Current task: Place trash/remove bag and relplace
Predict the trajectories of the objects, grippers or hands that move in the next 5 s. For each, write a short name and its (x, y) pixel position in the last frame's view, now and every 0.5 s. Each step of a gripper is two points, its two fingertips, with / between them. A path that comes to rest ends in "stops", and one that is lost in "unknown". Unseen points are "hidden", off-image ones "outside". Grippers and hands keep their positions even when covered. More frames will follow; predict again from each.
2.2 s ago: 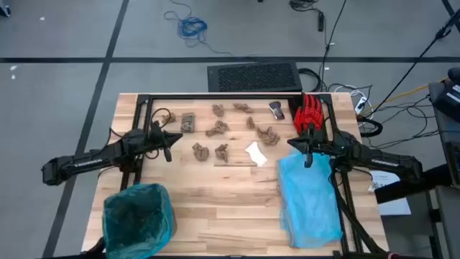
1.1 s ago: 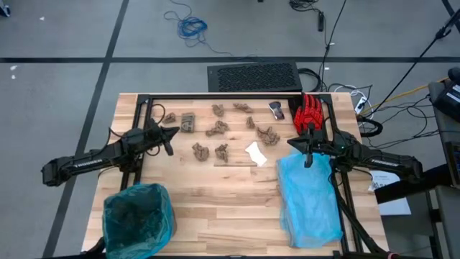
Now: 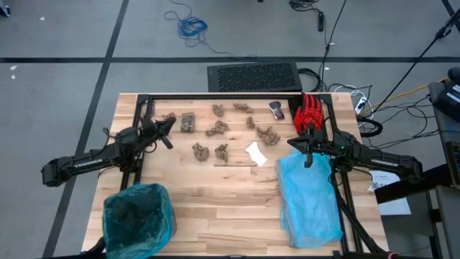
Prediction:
bin lined with teal bag: (138, 220) (138, 220) (138, 220) (138, 220) (145, 215) (154, 208) (164, 200) (171, 191) (175, 189) (185, 189) (189, 189)
robot's left gripper: (177, 119)/(177, 119) (180, 118)/(180, 118) (177, 149)/(177, 149) (167, 187)/(167, 187) (151, 202)/(151, 202) (172, 185)/(172, 185) (190, 170)/(190, 170) (201, 171)/(201, 171) (204, 170)/(204, 170) (205, 176)/(205, 176) (200, 135)/(200, 135)

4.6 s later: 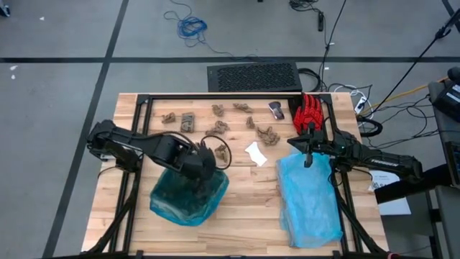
robot's left gripper: (204, 174)/(204, 174) (198, 125)/(198, 125) (190, 112)/(190, 112) (180, 121)/(184, 124) (173, 115)/(178, 119) (169, 124)/(172, 126) (172, 121)/(172, 121) (178, 102)/(178, 102) (178, 105)/(178, 105) (172, 111)/(175, 113) (165, 115)/(169, 118)

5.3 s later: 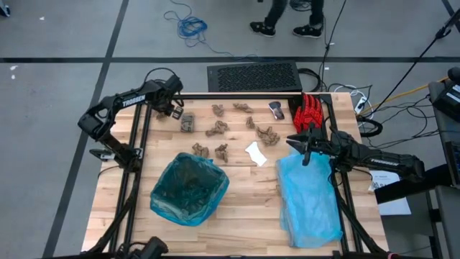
crumpled brown paper: (161, 114) (161, 114) (160, 111) hidden (169, 105) (199, 151) (201, 180) (200, 188) (200, 195) stops
robot's left gripper: (162, 108)/(166, 110) (162, 115)/(166, 117) (160, 110)/(160, 110) (157, 96)/(157, 96) (173, 106)/(173, 106) (202, 158)/(202, 158) (200, 185)/(200, 185) (205, 185)/(205, 187) (202, 191)/(203, 196) (187, 142)/(187, 142) (176, 127)/(176, 127)
robot's right gripper: (286, 141)/(287, 137) (286, 141)/(287, 137) (286, 141)/(287, 137) (286, 141)/(287, 137) (286, 140)/(287, 136) (287, 138)/(287, 135) (286, 140)/(286, 136) (276, 139)/(275, 134) (263, 146)/(262, 136) (245, 150)/(245, 141) (227, 149)/(229, 142)

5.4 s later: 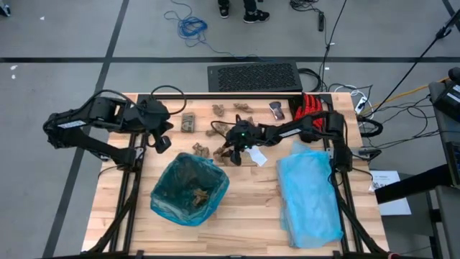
crumpled brown paper: (221, 154) (218, 153) (225, 135) (204, 167) (194, 186) (191, 196) (189, 202) stops
robot's left gripper: (172, 126)/(172, 126) (167, 118)/(167, 118) (163, 108)/(163, 108) (158, 97)/(158, 97) (157, 95)/(157, 95) (164, 96)/(164, 97) (168, 91)/(168, 91) (175, 100)/(175, 100) (177, 103)/(177, 103) (176, 112)/(178, 113) (181, 116)/(184, 116)
robot's right gripper: (221, 154)/(221, 148) (219, 146)/(219, 146) (224, 130)/(224, 130) (204, 164)/(204, 164) (187, 188)/(187, 186) (189, 195)/(185, 180) (197, 192)/(191, 175) stops

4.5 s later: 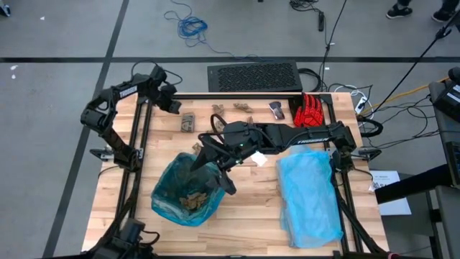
flattened grey carton: (188, 122) (188, 122) (188, 124) (189, 126) (190, 128) (192, 131) (191, 130) stops
robot's left gripper: (176, 112)/(178, 113) (181, 116)/(184, 116) (183, 119)/(185, 119) (182, 120)/(185, 120) (183, 123)/(185, 123) (186, 125)/(188, 125) (187, 126)/(187, 126) (185, 103)/(185, 103) (173, 84)/(173, 84) (164, 97)/(164, 97) (172, 109)/(172, 109)
robot's right gripper: (196, 187)/(191, 171) (196, 190)/(191, 174) (197, 191)/(192, 175) (198, 191)/(193, 175) (201, 191)/(196, 175) (202, 190)/(196, 174) (202, 190)/(196, 174) (213, 186)/(205, 169) (231, 167)/(226, 150) (243, 148)/(239, 141) (243, 139)/(243, 139)

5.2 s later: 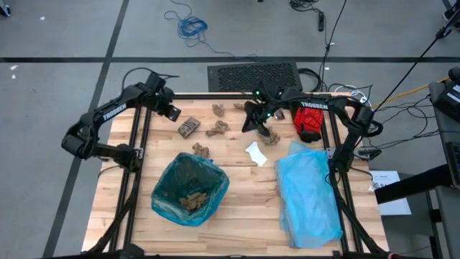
robot's left gripper: (177, 114)/(177, 114) (187, 114)/(187, 114) (186, 121)/(190, 123) (186, 126)/(191, 129) (185, 117)/(185, 117) (188, 111)/(188, 111) (190, 120)/(196, 125) (188, 122)/(194, 128) (184, 121)/(188, 125) (185, 116)/(185, 116) (177, 96)/(177, 96)

